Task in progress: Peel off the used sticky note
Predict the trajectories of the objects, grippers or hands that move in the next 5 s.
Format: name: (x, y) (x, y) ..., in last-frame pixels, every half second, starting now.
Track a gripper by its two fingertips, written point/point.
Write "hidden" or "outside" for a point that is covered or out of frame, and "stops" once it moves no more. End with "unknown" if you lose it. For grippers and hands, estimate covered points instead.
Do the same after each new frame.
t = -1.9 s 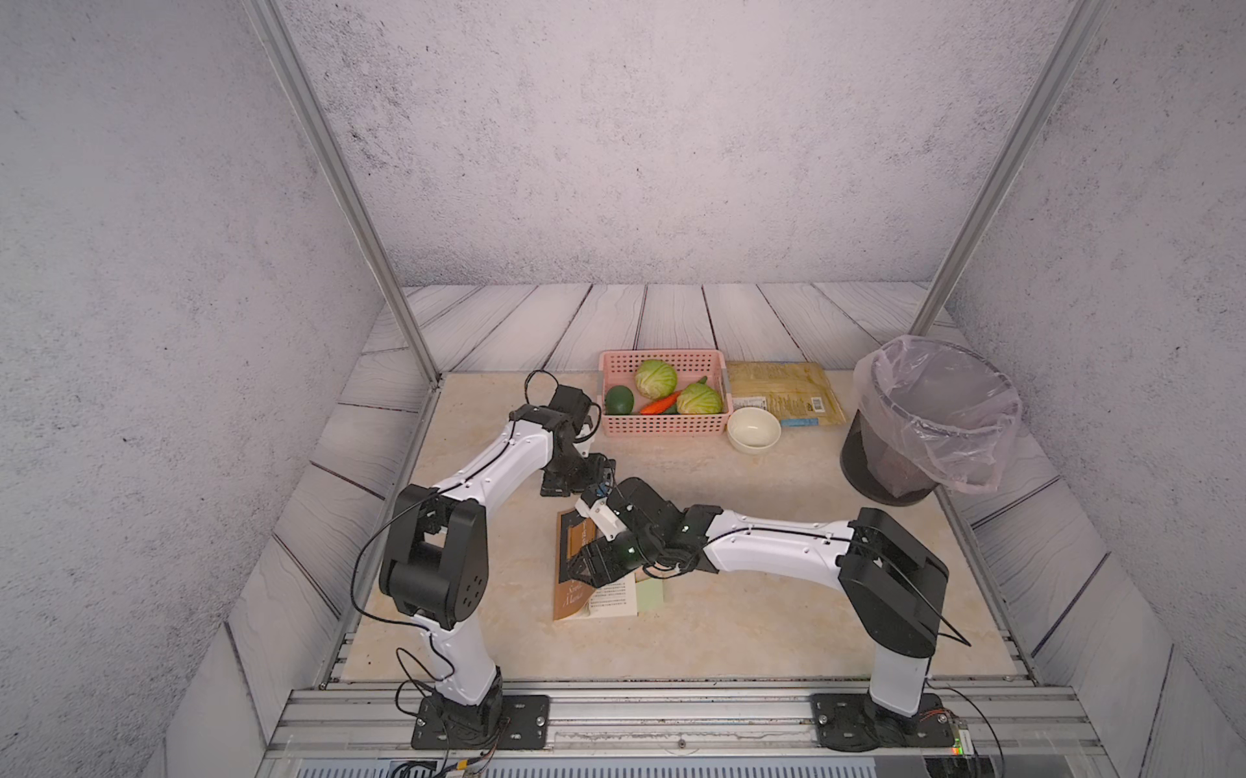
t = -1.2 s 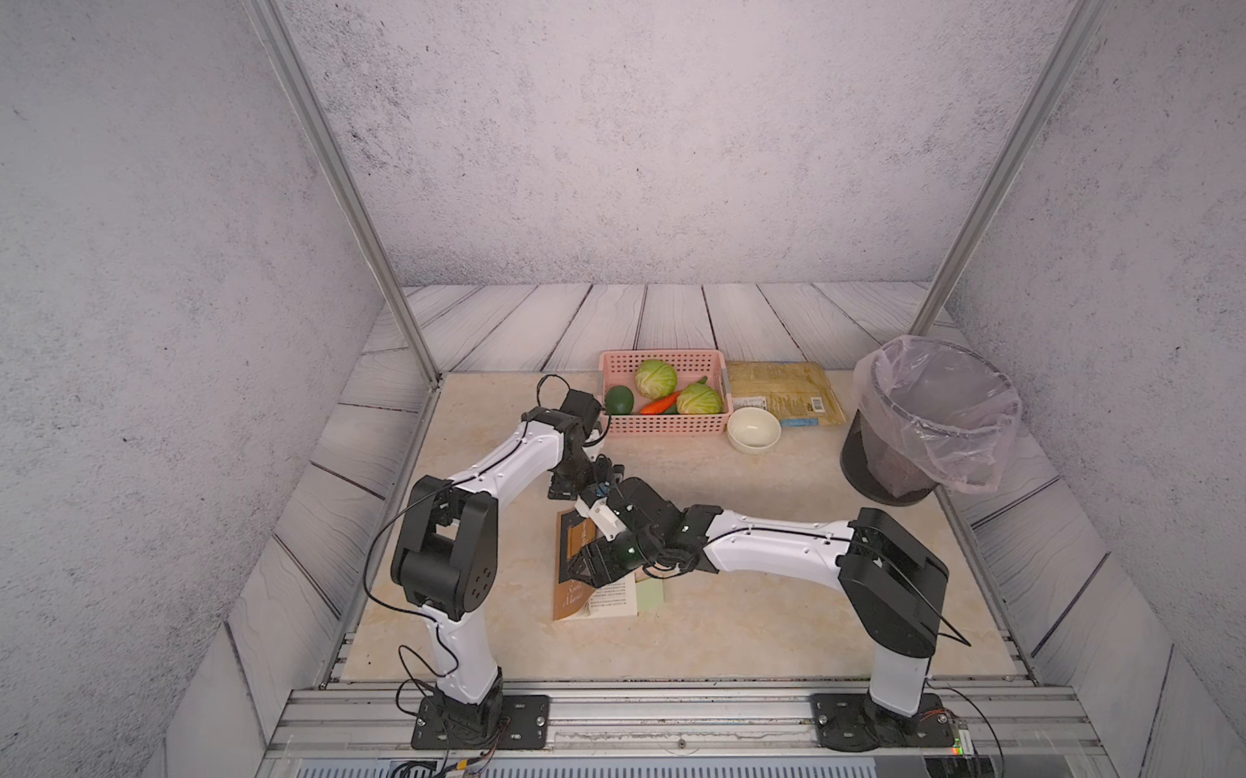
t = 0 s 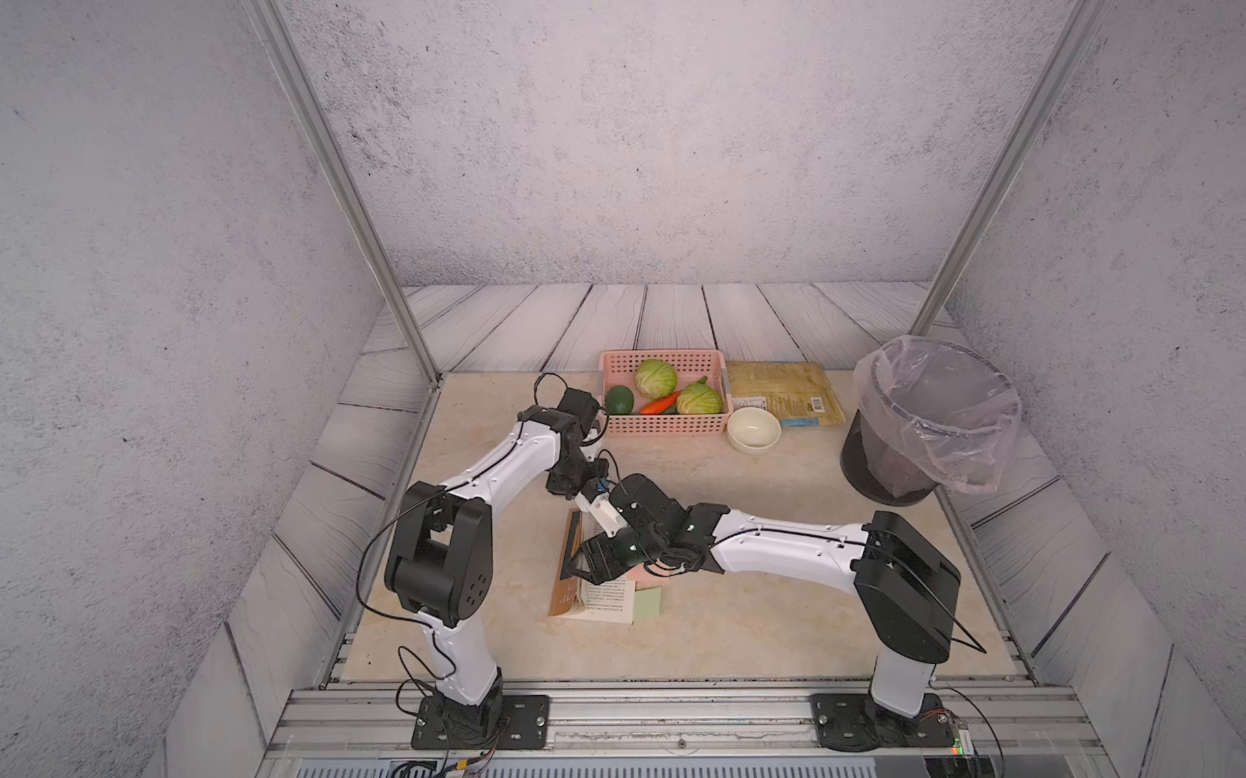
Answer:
pink sticky note: (641, 572) hidden hidden (631, 576) (631, 576) (631, 578) (631, 578) (633, 576) (638, 570) (645, 566) (686, 516)
robot's left gripper: (592, 497)/(594, 497) (575, 486)/(577, 486) (551, 500)/(554, 499) stops
robot's right gripper: (568, 569)/(590, 556) (595, 566)/(618, 555) (660, 574)/(686, 573) (647, 576)/(671, 578) (644, 580)/(665, 583) (635, 572)/(651, 575) (638, 573)/(647, 575) (647, 572)/(647, 572) (651, 564)/(651, 564) (658, 566)/(658, 566) (672, 523)/(672, 523)

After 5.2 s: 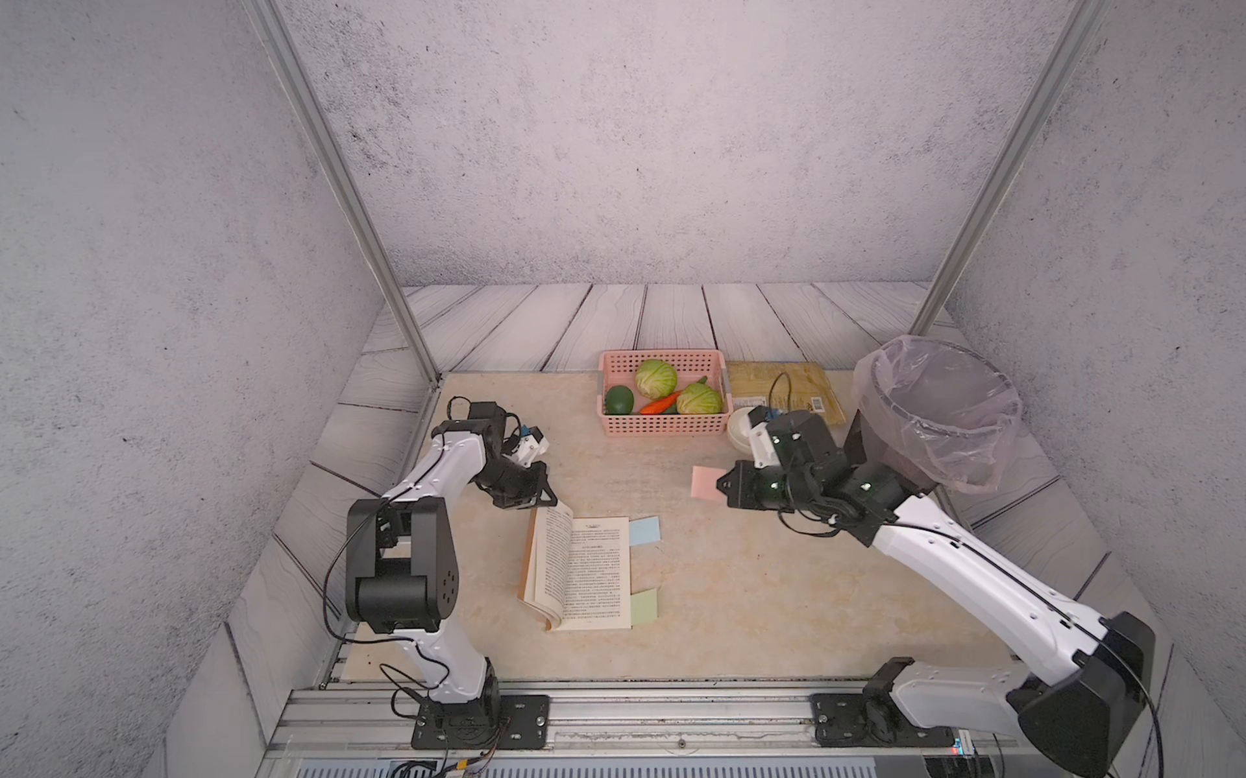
pink sticky note: (711, 484) (879, 398) (932, 373) hidden hidden hidden hidden hidden hidden hidden hidden
robot's right gripper: (718, 484)/(718, 484) (906, 381)/(906, 381) (949, 369)/(949, 369) (934, 367)/(966, 396) (921, 354)/(956, 385) (697, 542)/(732, 544) (613, 616)/(645, 611) (597, 615)/(629, 611) stops

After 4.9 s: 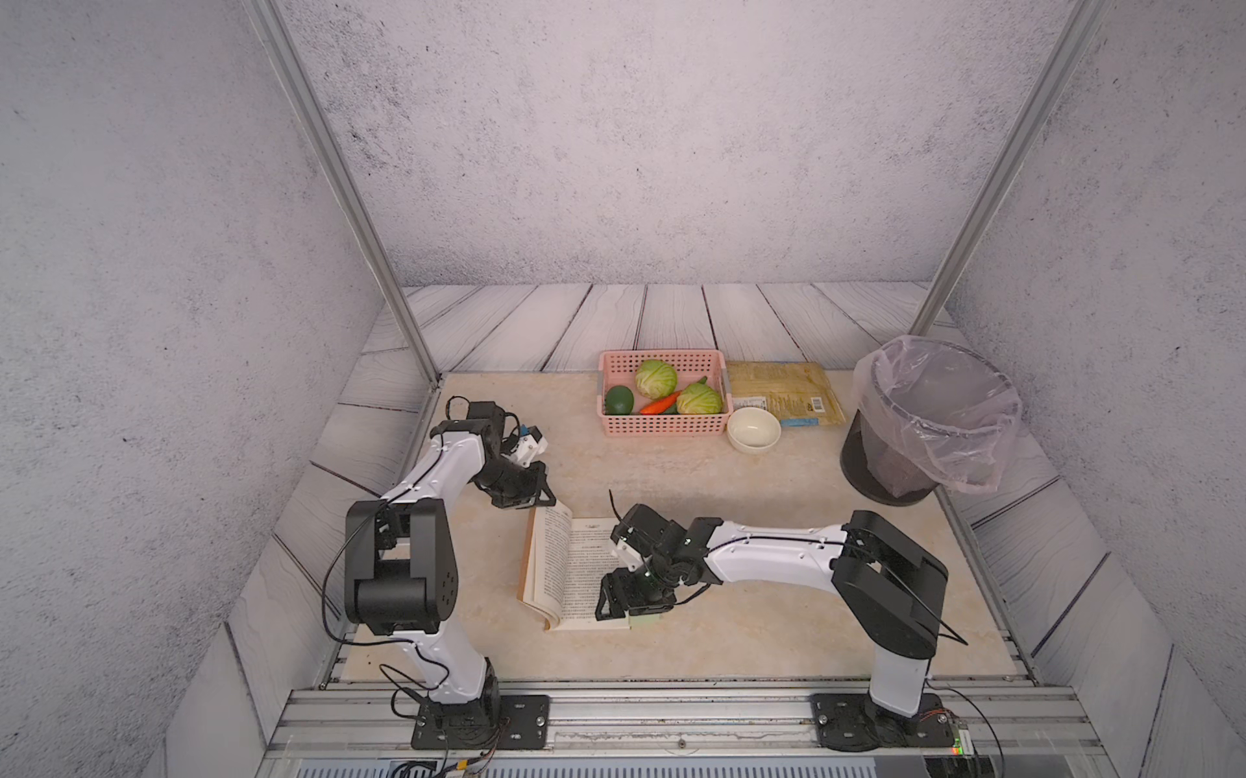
robot's right gripper: (598, 615)/(629, 612) (596, 614)/(627, 612) (592, 612)/(622, 610) (593, 610)/(623, 608) (590, 605)/(619, 603) (593, 607)/(623, 605) (592, 606)/(622, 609) (590, 605)/(619, 609) (585, 600)/(613, 604) (581, 596)/(609, 599) (581, 591)/(611, 594)

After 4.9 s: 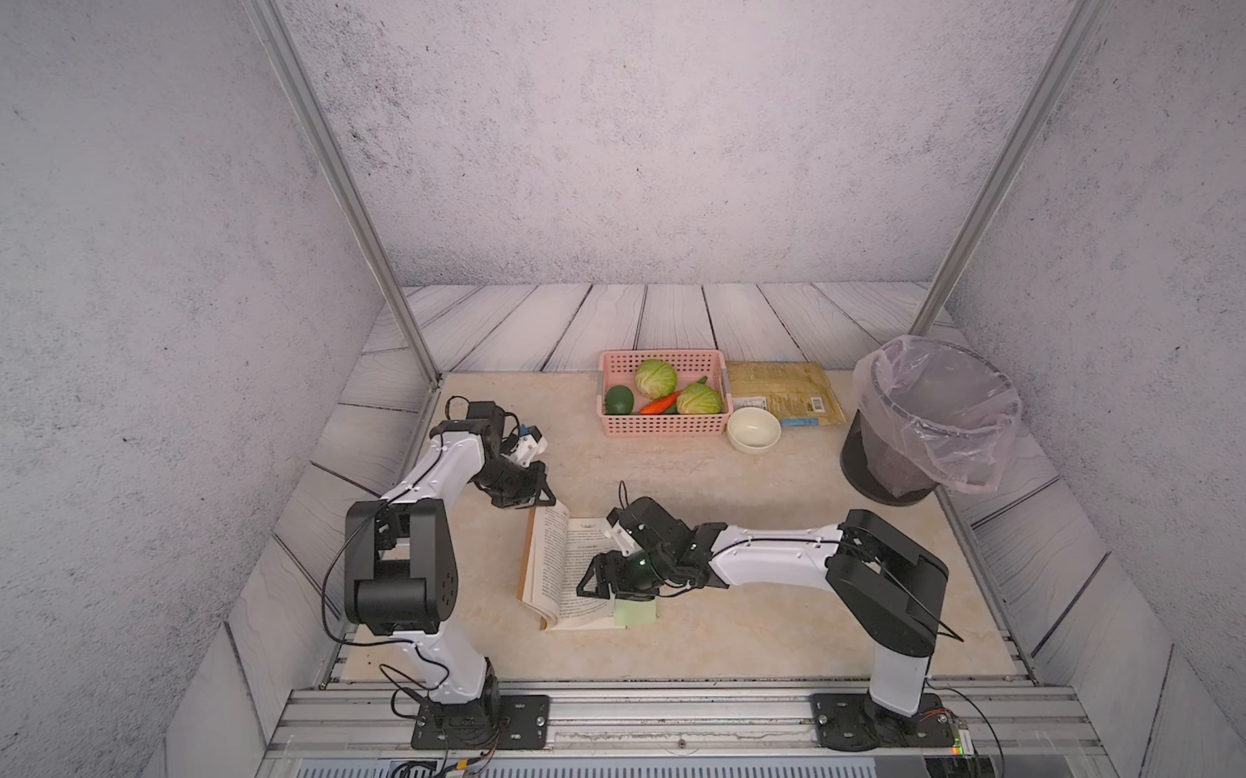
robot's right gripper: (579, 591)/(608, 593) (581, 585)/(612, 590) (567, 576)/(598, 582) (550, 568)/(580, 572) (551, 569)/(582, 572) (560, 576)/(594, 579) (532, 568)/(564, 567) (528, 574)/(561, 571) (523, 573)/(556, 570) stops

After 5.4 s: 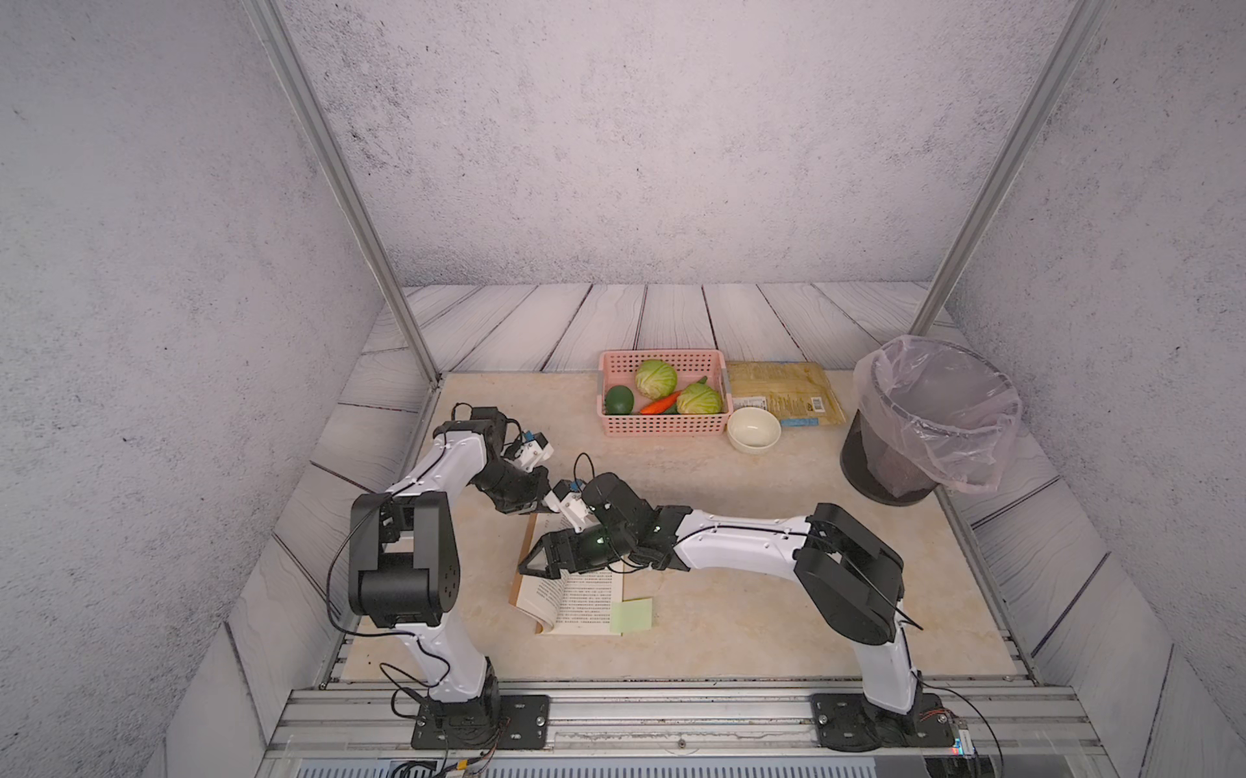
robot's right gripper: (520, 571)/(552, 566) (608, 582)/(641, 578) (637, 613)/(662, 612) (633, 618)/(651, 617) (628, 617)/(631, 616) (637, 620)/(637, 620) (630, 624)/(630, 624) (639, 626)/(639, 626) (677, 548)/(677, 548) (852, 412)/(852, 412) (951, 367)/(951, 367)

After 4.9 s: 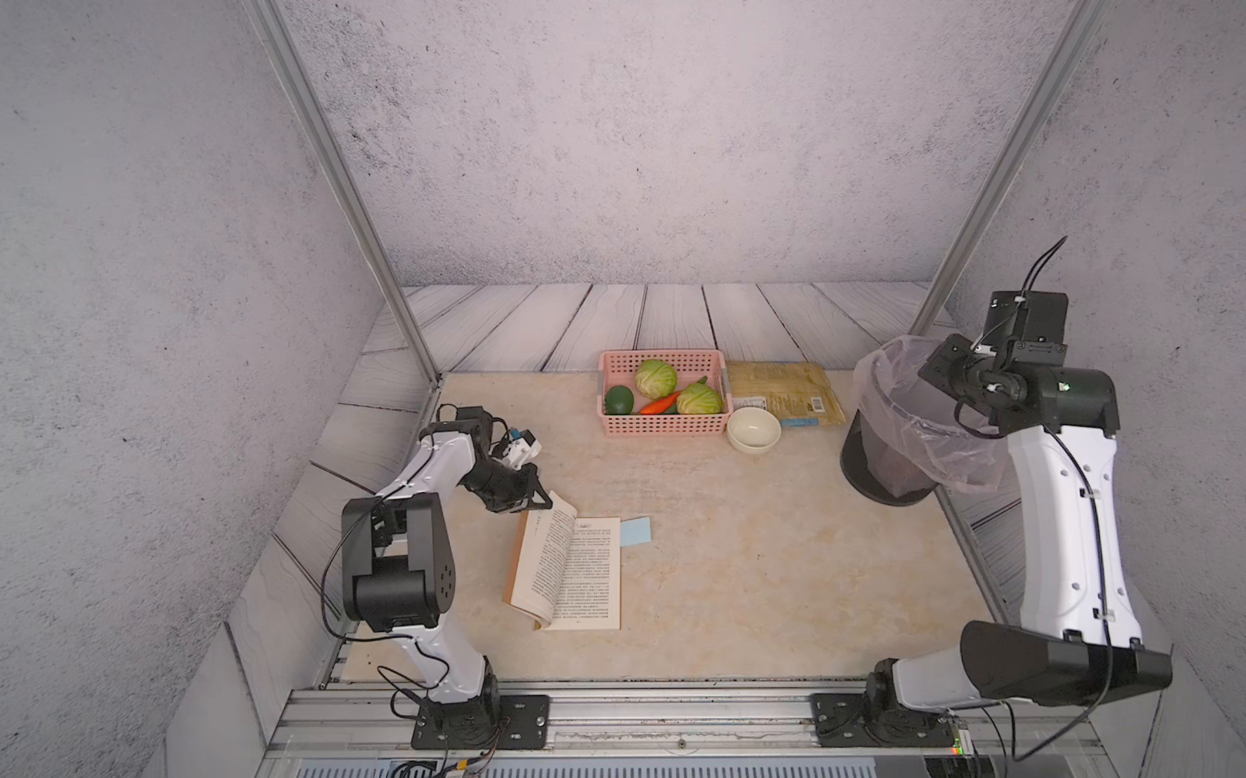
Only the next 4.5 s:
robot's right gripper: (945, 368)/(945, 368) (950, 378)/(958, 384) (934, 332)/(974, 366) (728, 440)/(766, 449) (612, 519)/(643, 522) (596, 521)/(626, 525) (590, 524)/(619, 529) stops

